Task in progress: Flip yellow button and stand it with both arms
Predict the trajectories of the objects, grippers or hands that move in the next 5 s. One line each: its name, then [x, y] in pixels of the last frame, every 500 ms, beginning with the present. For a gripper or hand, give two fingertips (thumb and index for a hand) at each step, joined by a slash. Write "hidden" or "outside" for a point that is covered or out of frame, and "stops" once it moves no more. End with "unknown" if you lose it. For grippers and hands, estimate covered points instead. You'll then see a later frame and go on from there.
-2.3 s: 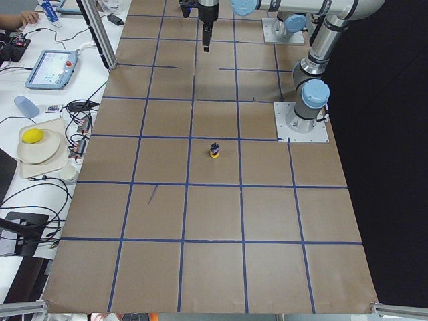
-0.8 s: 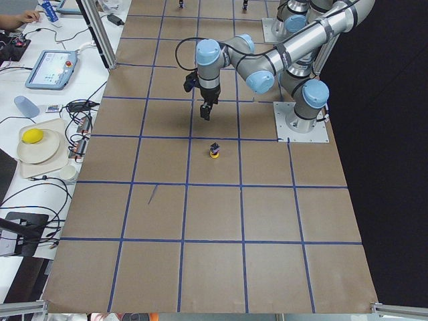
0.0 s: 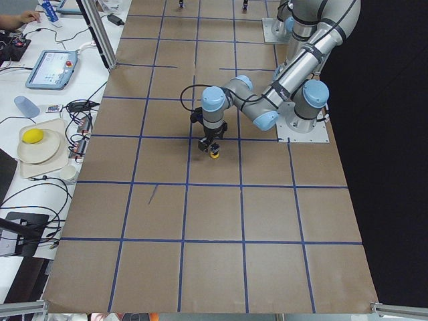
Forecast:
yellow and black push button: [215, 150] [215, 150] [214, 150] [212, 147] hidden hidden hidden [219, 4] hidden hidden hidden
robot's left gripper: [207, 152]/[220, 140] [209, 154]/[221, 143] [211, 153]/[220, 146] [209, 146]/[215, 141] [212, 113]/[217, 106] [216, 67]/[218, 59] [216, 28]/[217, 20] [216, 10]/[216, 2] [215, 1]/outside stops

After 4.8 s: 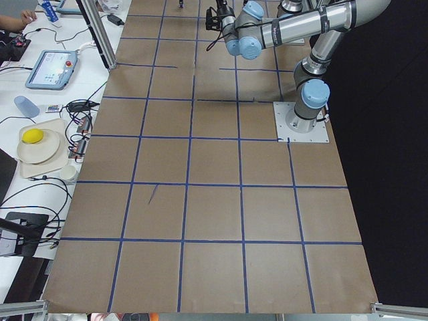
robot's left gripper: outside outside outside outside [222, 3]/outside [223, 12]/outside [222, 45]/[224, 27] [218, 77]/[223, 59] [205, 83]/[212, 67] [202, 67]/[206, 53] [204, 52]/[206, 39]

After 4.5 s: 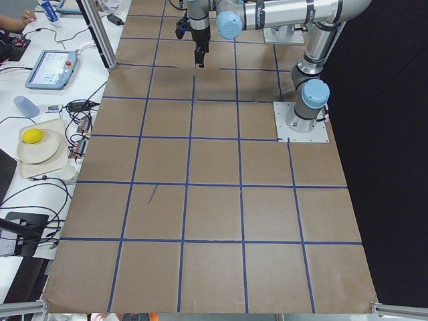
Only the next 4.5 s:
human hand: [33, 15]/[36, 18] [33, 15]/[36, 18] [33, 15]/[35, 19] [33, 15]/[35, 19] [33, 16]/[35, 19] [33, 16]/[35, 19] [32, 16]/[35, 19] [24, 12]/[24, 12] [15, 9]/[12, 4] outside
robot's left gripper: [202, 66]/[206, 52] [204, 52]/[206, 39] [204, 47]/[205, 33] [203, 47]/[205, 33] [202, 47]/[204, 33] [202, 46]/[204, 32] [201, 45]/[203, 31] [200, 48]/[203, 35] stops
robot's right gripper: outside outside outside [217, 2]/[212, 2] [220, 1]/[209, 0] outside outside outside outside outside

